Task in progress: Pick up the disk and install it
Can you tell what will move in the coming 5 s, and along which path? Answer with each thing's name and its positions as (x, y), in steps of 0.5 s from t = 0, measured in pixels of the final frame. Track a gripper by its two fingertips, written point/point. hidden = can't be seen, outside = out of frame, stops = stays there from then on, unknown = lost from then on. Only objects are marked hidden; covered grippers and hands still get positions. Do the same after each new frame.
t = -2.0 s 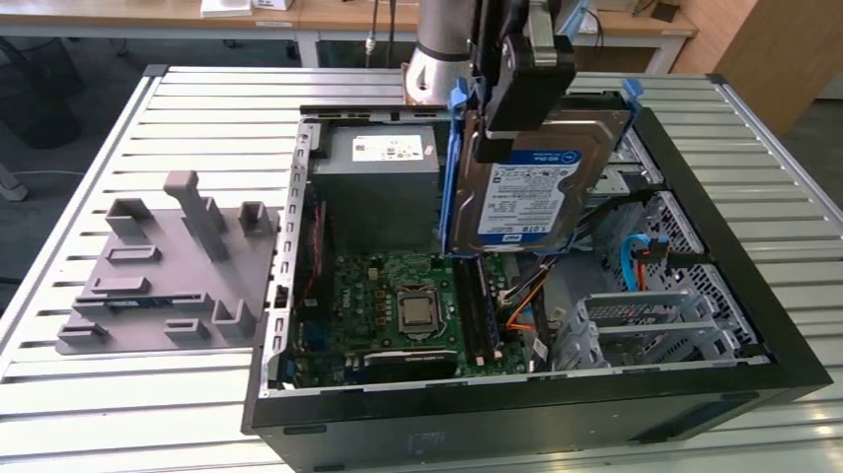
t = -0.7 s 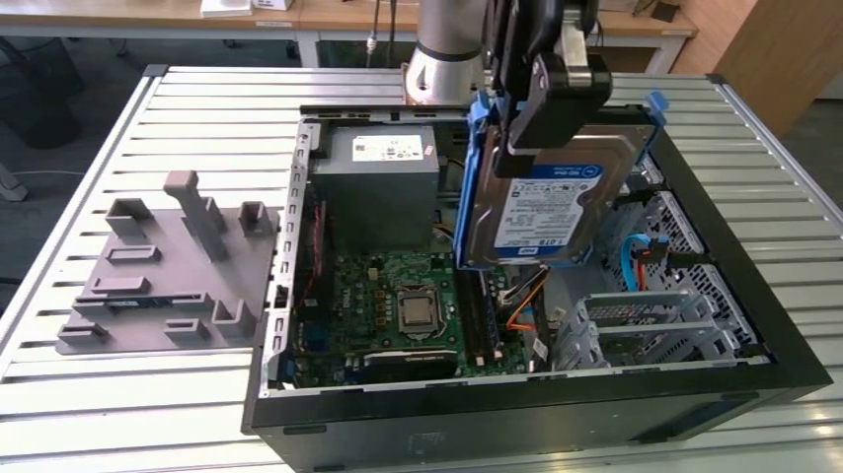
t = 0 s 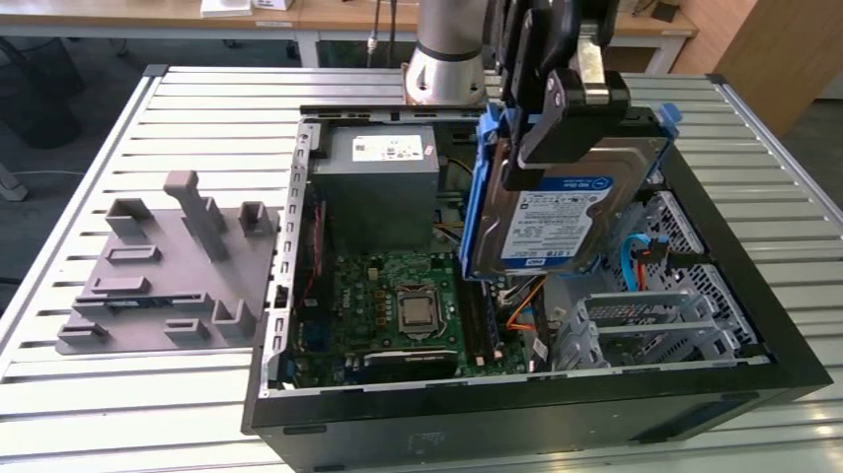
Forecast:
hard disk in blue caddy: (560, 198) (563, 202) (567, 206) (574, 210) (585, 214) (591, 219) (599, 223) (607, 227) (615, 229) (623, 232) (631, 234)
gripper: (512, 155)/(519, 184) (517, 159)/(525, 188) (517, 160)/(526, 189) (521, 166)/(529, 196) (535, 169)/(544, 199) (544, 174)/(554, 205) (549, 181)/(560, 212) (560, 183)/(571, 214) (567, 186)/(578, 217) (571, 193)/(583, 224) (585, 194)/(598, 226)

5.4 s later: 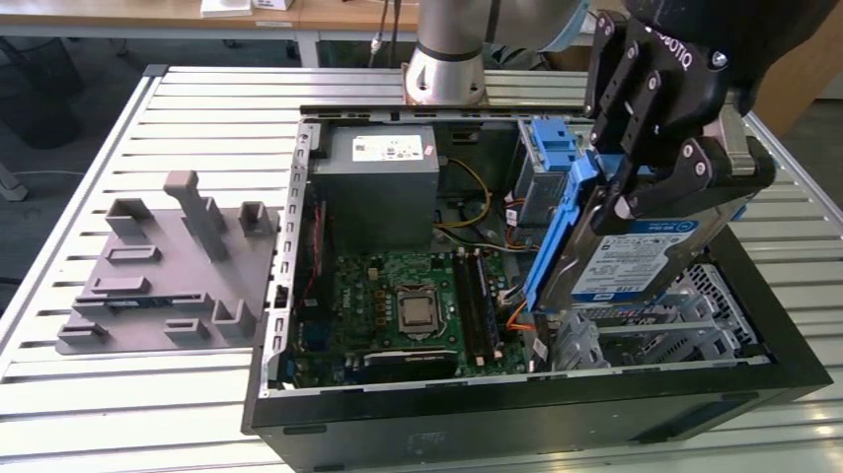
hard disk in blue caddy: (637, 236) (637, 236) (649, 236) (660, 236) (668, 236) (672, 236) (677, 236) (685, 237) (692, 239) (695, 240) (698, 241)
gripper: (594, 195)/(607, 226) (594, 195)/(607, 226) (606, 195)/(620, 226) (617, 196)/(631, 227) (627, 196)/(642, 227) (629, 196)/(644, 227) (637, 196)/(652, 227) (646, 197)/(662, 228) (654, 199)/(670, 230) (659, 201)/(675, 231) (664, 202)/(681, 233)

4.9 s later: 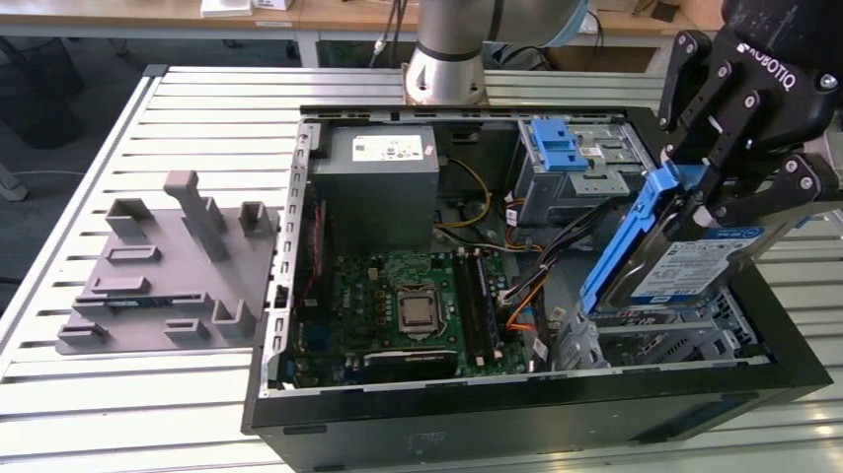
hard disk in blue caddy: (698, 240) (699, 242) (700, 243) (700, 245) (701, 246) (700, 249) (698, 252) (697, 255) (696, 258) stops
gripper: (663, 202)/(680, 232) (667, 203)/(683, 233) (669, 205)/(686, 235) (668, 205)/(685, 236) (667, 207)/(684, 237) (668, 209)/(685, 239) (668, 212)/(684, 242) (667, 215)/(683, 245) (665, 217)/(681, 248) (663, 220)/(679, 251) (661, 223)/(677, 253)

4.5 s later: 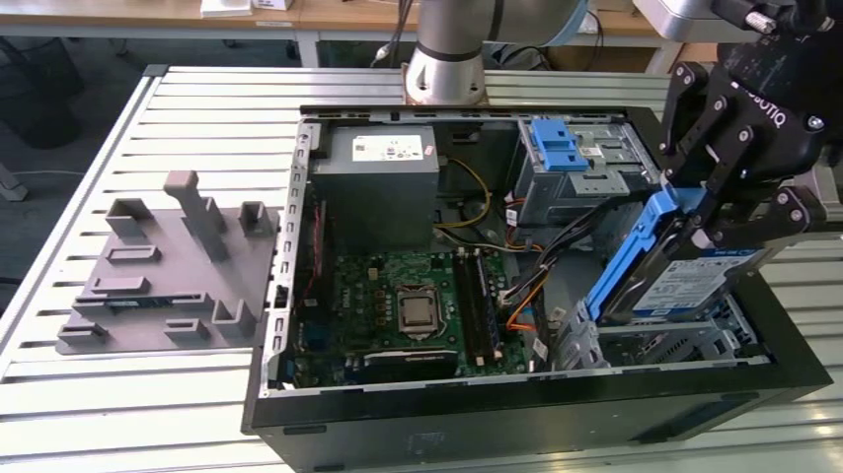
hard disk in blue caddy: (694, 261) (692, 263) (692, 264) (692, 264) (693, 264) (693, 264) (692, 266) (690, 269) (687, 272) stops
gripper: (663, 220)/(679, 251) (661, 223)/(677, 253) (660, 225)/(676, 255) (660, 225)/(676, 255) (659, 222)/(675, 252) (657, 222)/(672, 253) (656, 224)/(671, 254) (654, 227)/(669, 257) (653, 231)/(668, 261) (650, 234)/(665, 264) (649, 236)/(663, 266)

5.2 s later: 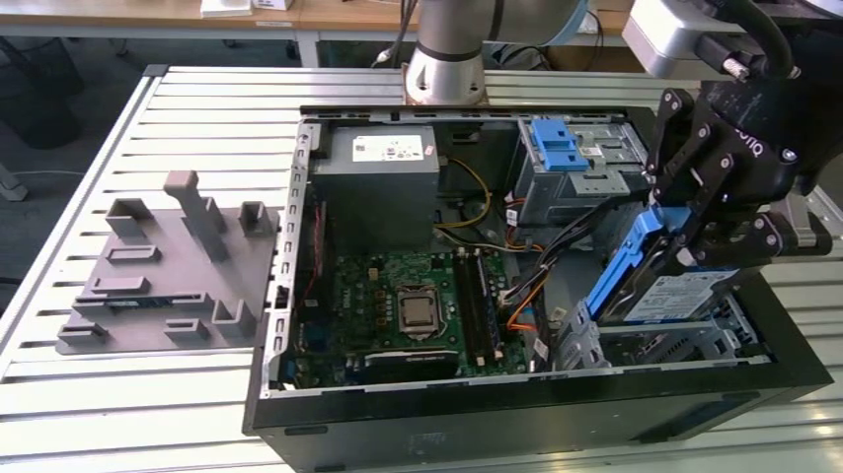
hard disk in blue caddy: (682, 279) (681, 279) (678, 282) (676, 285) (674, 289) (674, 289) (674, 289) (673, 290) (671, 294) (668, 299) (660, 308)
gripper: (649, 236)/(663, 266) (648, 237)/(663, 267) (647, 240)/(661, 270) (647, 244)/(660, 274) (646, 248)/(660, 277) (646, 248)/(660, 277) (646, 248)/(660, 277) (645, 249)/(659, 278) (643, 252)/(657, 281) stops

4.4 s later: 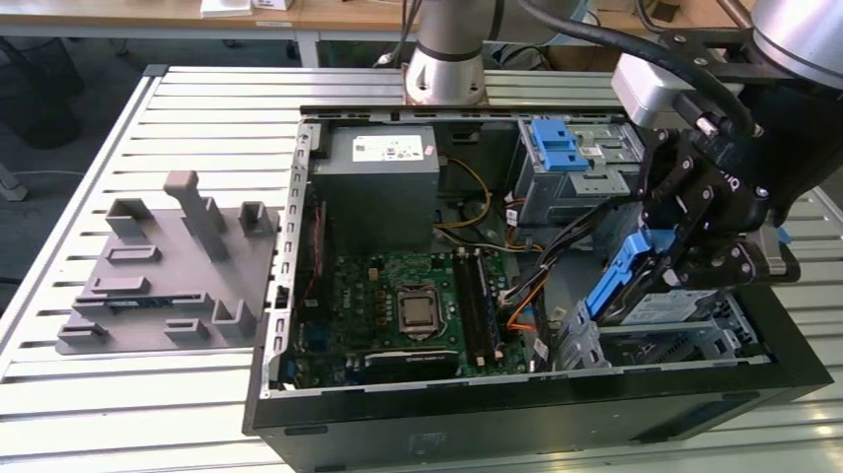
hard disk in blue caddy: (669, 297) (661, 306) (653, 316) (646, 325) (638, 334) stops
gripper: (641, 255)/(654, 284) (640, 257)/(653, 286) (638, 253)/(655, 290) (636, 259)/(650, 292) (639, 268)/(646, 284) (642, 276)/(642, 276) (642, 276)/(642, 276) (642, 276)/(642, 276) (643, 276)/(643, 276) (655, 275)/(655, 276) (675, 274)/(675, 275)

